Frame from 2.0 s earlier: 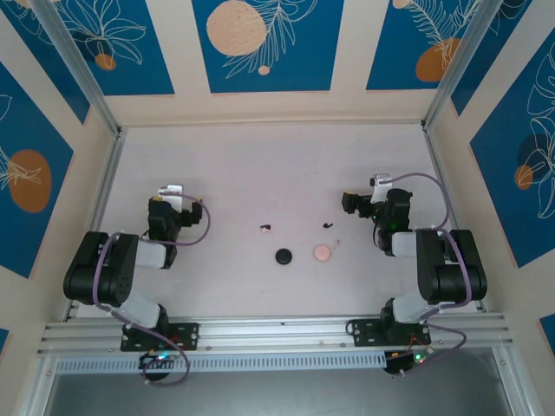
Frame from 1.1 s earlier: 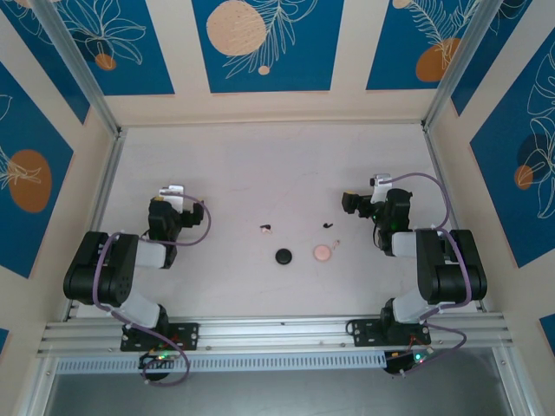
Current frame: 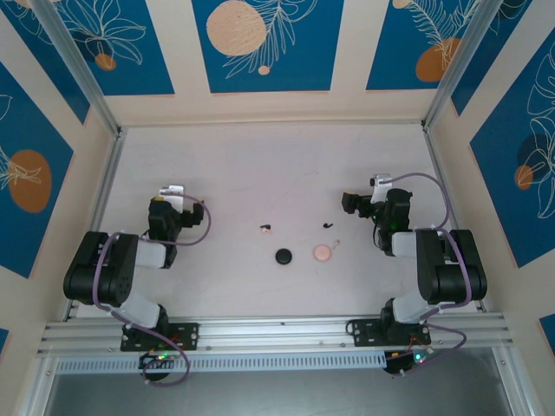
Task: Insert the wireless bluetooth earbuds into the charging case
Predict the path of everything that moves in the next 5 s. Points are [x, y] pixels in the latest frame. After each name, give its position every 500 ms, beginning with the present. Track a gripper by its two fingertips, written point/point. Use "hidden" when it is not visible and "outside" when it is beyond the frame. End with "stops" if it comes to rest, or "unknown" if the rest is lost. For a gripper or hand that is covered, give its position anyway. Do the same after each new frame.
pink charging case: [322, 253] [322, 253] [322, 253] [322, 253] [322, 253] [322, 250] [323, 246] [300, 209] [271, 218] [264, 218] [261, 219]
robot's left gripper: [166, 198]/[196, 199] [166, 194]/[194, 196] [193, 183]/[215, 188] [204, 199]/[224, 203] [206, 200]/[226, 204] [207, 200]/[226, 203] [211, 201]/[228, 204] [228, 184]/[240, 186] [249, 203]/[259, 205] [255, 213]/[263, 215] [258, 215]/[261, 215]
robot's right gripper: [348, 192]/[374, 190] [346, 179]/[374, 178] [327, 218]/[347, 220] [316, 248]/[335, 248] [315, 253]/[334, 253] [313, 255]/[330, 254] [315, 246]/[328, 245] [292, 214]/[303, 207] [267, 224]/[274, 212] [256, 224]/[262, 210] [256, 223]/[262, 209]

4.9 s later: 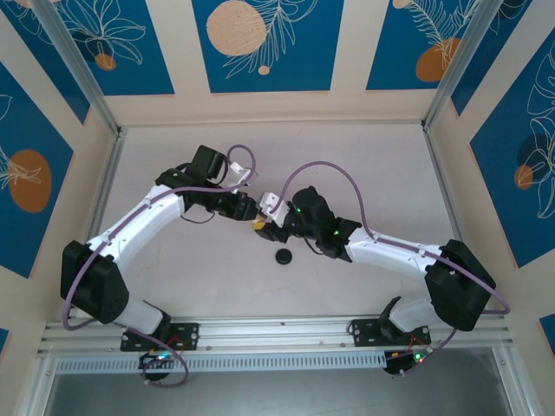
pink charging case: [260, 218] [266, 220] [272, 222] [275, 223] [275, 225] [274, 226] [273, 227] stops
robot's left gripper: [257, 215]/[261, 215] [260, 218]/[262, 219] [270, 223]/[271, 225] [273, 224]/[273, 227] [273, 225]/[273, 228] [270, 217]/[271, 231] [269, 221]/[270, 237] [271, 224]/[271, 240] [271, 228]/[271, 239] [271, 229]/[271, 236] [270, 229]/[270, 234]
robot's right gripper: [255, 223]/[261, 210] [263, 225]/[274, 206] [292, 227]/[299, 208] [287, 230]/[287, 211] [278, 231]/[276, 220] [282, 226]/[281, 222] [286, 228]/[285, 223] [274, 229]/[273, 225] [273, 227]/[272, 223] [273, 227]/[272, 223] [273, 227]/[272, 215]

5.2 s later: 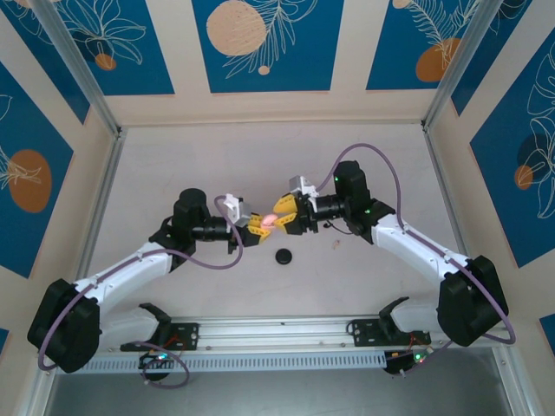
pink charging case: [270, 222] [268, 221] [239, 217] [219, 208] [212, 208] stops
robot's left gripper: [270, 228]/[270, 232] [268, 228]/[269, 232] [241, 222]/[243, 224] [220, 211]/[223, 213] [215, 213]/[218, 215] stops
robot's right gripper: [275, 222]/[274, 210] [278, 212]/[279, 201] [278, 189]/[284, 183] [260, 219]/[266, 215] [263, 230]/[270, 227] [264, 232]/[271, 229] [262, 235]/[269, 231] [263, 236]/[269, 231] [266, 234]/[270, 230] [292, 239]/[298, 236] [293, 229]/[304, 225]

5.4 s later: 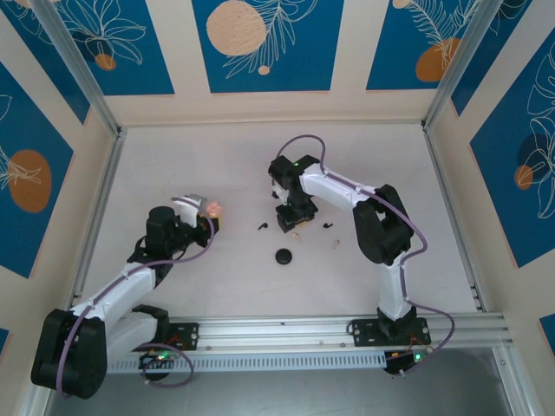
pink charging case: [214, 211] [214, 211] [214, 210] [214, 210] [216, 210] [228, 214] [257, 223] [270, 221] [276, 222] stops
pink earbud: [297, 236] [297, 236] [297, 236] [298, 236] [299, 237] [301, 237] hidden [284, 218] [279, 219] stops
robot's left gripper: [215, 215]/[219, 217] [215, 215]/[219, 217] [215, 214]/[219, 216] [215, 214]/[219, 216] [215, 214]/[219, 216] [231, 221]/[234, 223] [260, 228]/[262, 230] [273, 226]/[275, 229] [278, 227]/[280, 231] stops
robot's right gripper: [289, 230]/[300, 225] [289, 236]/[298, 231] [290, 237]/[298, 232] [291, 237]/[298, 232] [293, 237]/[298, 234] [295, 237]/[300, 234] [304, 220]/[308, 218] [292, 213]/[294, 210] [280, 219]/[282, 216] [277, 219]/[279, 215] [275, 219]/[277, 216]

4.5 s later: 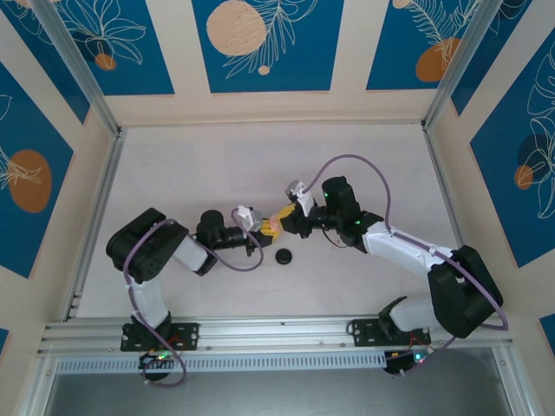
pink charging case: [276, 222] [276, 222] [276, 221] [276, 221] [277, 222] [275, 223] [274, 223] [274, 223] [274, 224] [275, 226] [283, 231]
pink earbud: [277, 219] [275, 220] [273, 221] [274, 221] [275, 223] [274, 224] [272, 224] [272, 225] [272, 226] [273, 228] [281, 233]
robot's right gripper: [277, 219]/[279, 215] [275, 219]/[277, 216] [273, 222]/[275, 218] [272, 227]/[276, 220] [281, 216]/[287, 208] [315, 219]/[324, 219] [331, 247]/[340, 249] [331, 241]/[340, 242] [332, 243]/[339, 243] [333, 242]/[337, 242] [325, 230]/[328, 230]

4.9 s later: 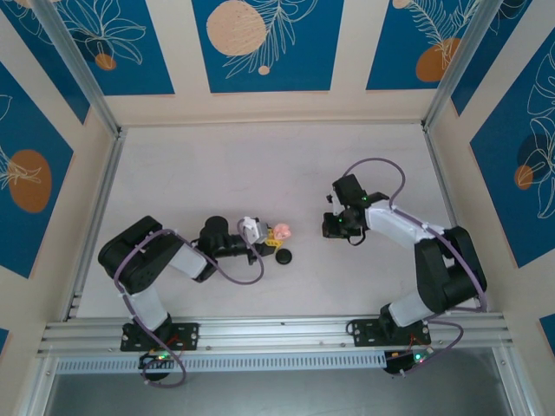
pink charging case: [282, 232] [288, 226] [290, 221] [290, 218] [289, 216] stops
pink earbud: [280, 234] [286, 228] [288, 223] [288, 220] stops
robot's left gripper: [282, 237]/[283, 241] [288, 231]/[289, 235] [290, 226]/[291, 230] [291, 223]/[292, 226] stops
robot's right gripper: [327, 233]/[330, 233] [317, 219]/[320, 218] [304, 212]/[307, 211] [298, 212]/[301, 210] [296, 212]/[298, 211] [294, 212]/[297, 211] [293, 213]/[295, 211] [293, 212]/[295, 210] [296, 215]/[298, 213] [294, 217]/[300, 211] [298, 215]/[307, 206]

